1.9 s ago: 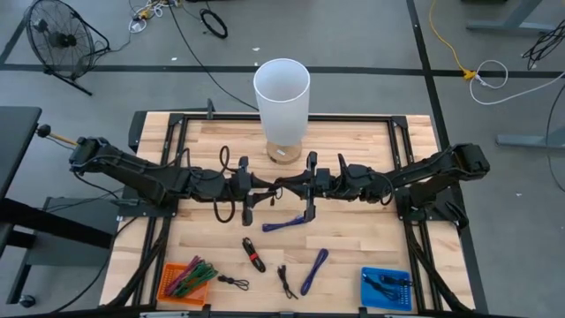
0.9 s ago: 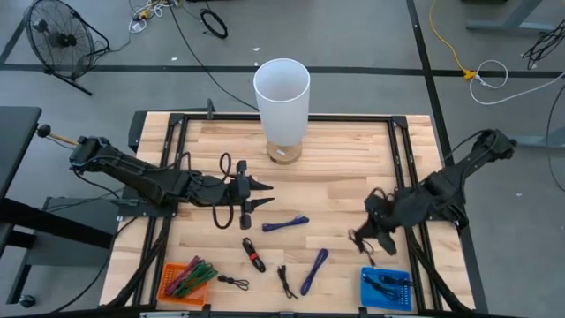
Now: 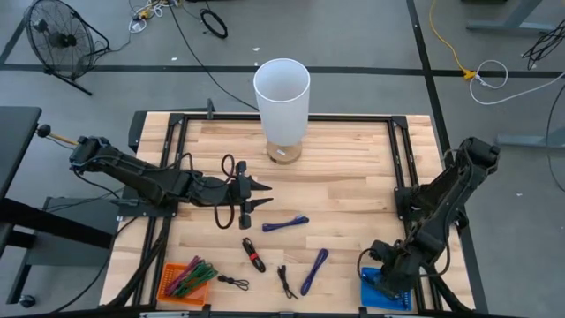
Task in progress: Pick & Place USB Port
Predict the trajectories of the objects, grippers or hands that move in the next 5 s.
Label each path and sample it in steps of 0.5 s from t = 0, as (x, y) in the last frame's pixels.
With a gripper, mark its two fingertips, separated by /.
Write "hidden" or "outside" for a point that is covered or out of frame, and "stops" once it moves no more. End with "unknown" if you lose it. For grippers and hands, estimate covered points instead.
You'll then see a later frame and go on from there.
dark blue bundled cable: (285, 223) (285, 223) (285, 223) (285, 223) (285, 223) (285, 223) (285, 223) (285, 214) (284, 199) (283, 184) (282, 185)
robot's right gripper: (384, 279)/(384, 279) (381, 279)/(384, 274) (353, 262)/(356, 255) (313, 229)/(314, 221) (294, 231)/(294, 219) (292, 223)/(293, 210) (294, 225)/(294, 212) (297, 223)/(298, 218) (294, 214)/(294, 214) (297, 186)/(297, 185) (293, 196)/(293, 195)

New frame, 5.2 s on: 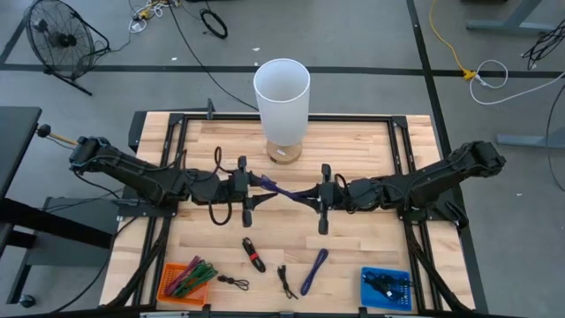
dark blue bundled cable: (282, 191) (280, 192) (279, 193) (259, 219) (228, 255) (209, 267) (192, 273) (183, 278) (183, 279) stops
robot's left gripper: (277, 184)/(278, 194) (278, 184)/(279, 195) (279, 192)/(279, 195) (274, 201)/(274, 204) (233, 250)/(233, 252) (195, 263)/(195, 265) (183, 275)/(184, 277) (183, 275)/(184, 276) (184, 272)/(185, 274) (184, 275)/(185, 280) (189, 275)/(190, 281)

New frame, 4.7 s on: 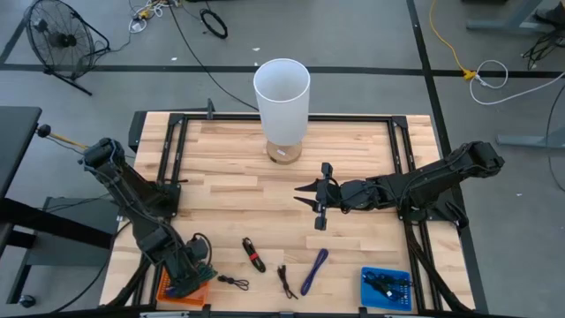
black cable with red strap: (253, 254) (253, 254) (253, 254) (253, 254) (253, 254) (255, 255) (259, 248) (265, 224) (271, 200) (281, 190) (285, 187)
robot's left gripper: (186, 275)/(188, 280) (195, 280)/(196, 285) (230, 253)/(229, 259) (250, 247)/(245, 258) (255, 244)/(250, 254) (255, 245)/(251, 255) (254, 250)/(253, 253) (259, 235)/(258, 238) (267, 192)/(267, 195) (285, 189)/(285, 192) (287, 182)/(287, 185)

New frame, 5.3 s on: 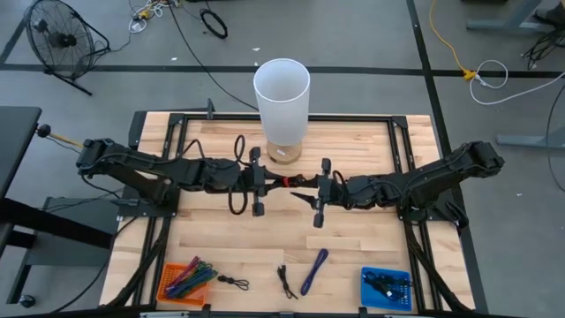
black cable with red strap: (285, 182) (285, 183) (284, 184) (285, 182) (308, 184) (374, 251) (387, 284) (384, 285) (380, 285) stops
robot's left gripper: (287, 179)/(287, 182) (286, 183)/(286, 186) (286, 184)/(286, 187) (286, 181)/(286, 189) (284, 178)/(284, 192) (283, 176)/(283, 189) (281, 176)/(282, 190) (281, 176)/(282, 190) (280, 177)/(281, 190) (281, 179)/(281, 192) (276, 204)/(274, 217)
robot's right gripper: (291, 193)/(292, 186) (290, 192)/(292, 184) (289, 189)/(292, 177) (290, 181)/(291, 179) (311, 182)/(311, 180) (372, 246)/(372, 245) (388, 278)/(389, 277) (386, 284)/(388, 281) (383, 284)/(388, 274) (373, 279)/(376, 270) (345, 273)/(346, 263)

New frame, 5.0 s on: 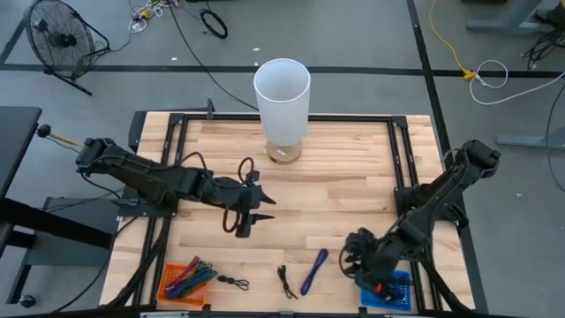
purple-blue bundled cable: (314, 271) (314, 271) (314, 272) (313, 272) (312, 264) (308, 241) (303, 213) (295, 198) (287, 196) (276, 196) (248, 218)
robot's left gripper: (276, 204)/(274, 217) (276, 203)/(274, 216) (275, 203)/(273, 216) (274, 204)/(272, 217) (274, 204)/(272, 217) (273, 203)/(271, 216) (280, 201)/(279, 214) (288, 190)/(288, 205) (289, 187)/(289, 199) (288, 192)/(288, 194) (262, 216)/(262, 218)
robot's right gripper: (345, 273)/(346, 263) (319, 273)/(318, 262) (316, 275)/(314, 262) (315, 274)/(312, 259) (315, 272)/(313, 259) (313, 255)/(312, 255) (304, 204)/(304, 203) (295, 200)/(295, 200) (285, 198)/(285, 197) (284, 197)/(284, 193) (287, 194)/(289, 186)

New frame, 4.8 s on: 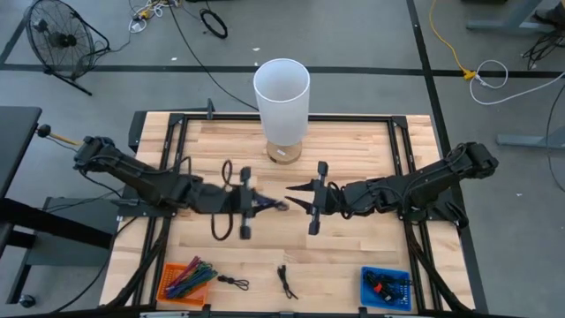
purple-blue bundled cable: (266, 201) (222, 245) (192, 261) (180, 270) hidden hidden hidden (180, 282) stops
robot's left gripper: (279, 201)/(279, 203) (235, 244)/(235, 246) (202, 273)/(202, 274) (185, 267)/(185, 269) (181, 270)/(182, 271) (183, 277)/(184, 280) (184, 276)/(185, 280) (199, 266)/(199, 269) (227, 265)/(226, 269) (231, 270)/(229, 279) (233, 271)/(231, 283)

